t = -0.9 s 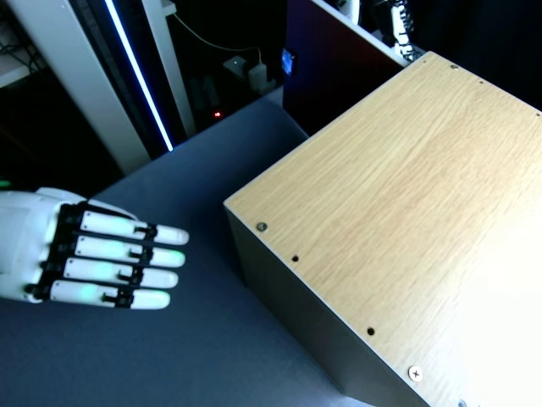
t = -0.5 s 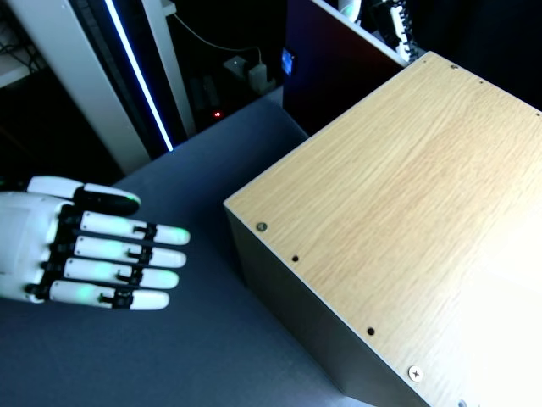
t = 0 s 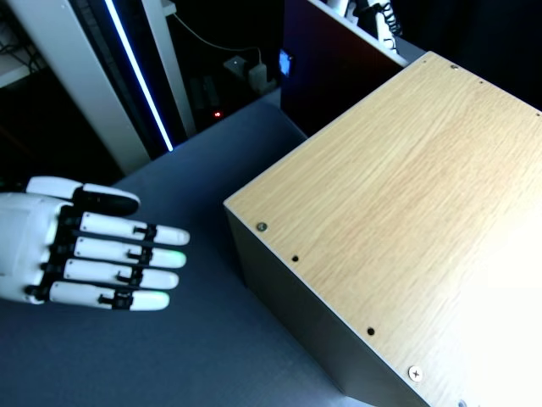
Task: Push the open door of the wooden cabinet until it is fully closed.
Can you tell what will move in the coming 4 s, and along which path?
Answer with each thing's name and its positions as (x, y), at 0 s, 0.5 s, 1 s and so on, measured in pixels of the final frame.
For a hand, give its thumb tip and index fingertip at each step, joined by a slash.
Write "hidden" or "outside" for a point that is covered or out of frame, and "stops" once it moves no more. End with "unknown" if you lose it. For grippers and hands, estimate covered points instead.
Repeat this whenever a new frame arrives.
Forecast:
red-brown cabinet door: (338, 86) (335, 87) (319, 99) (298, 124) (296, 142) (297, 149) hidden hidden hidden
right robot hand: (333, 27)/(379, 86) (326, 28)/(371, 88) (311, 38)/(353, 98) (291, 50)/(330, 111) (277, 64)/(311, 123) (272, 81)/(300, 136) (278, 89)/(306, 140) (281, 90)/(311, 140) (280, 85)/(312, 136)

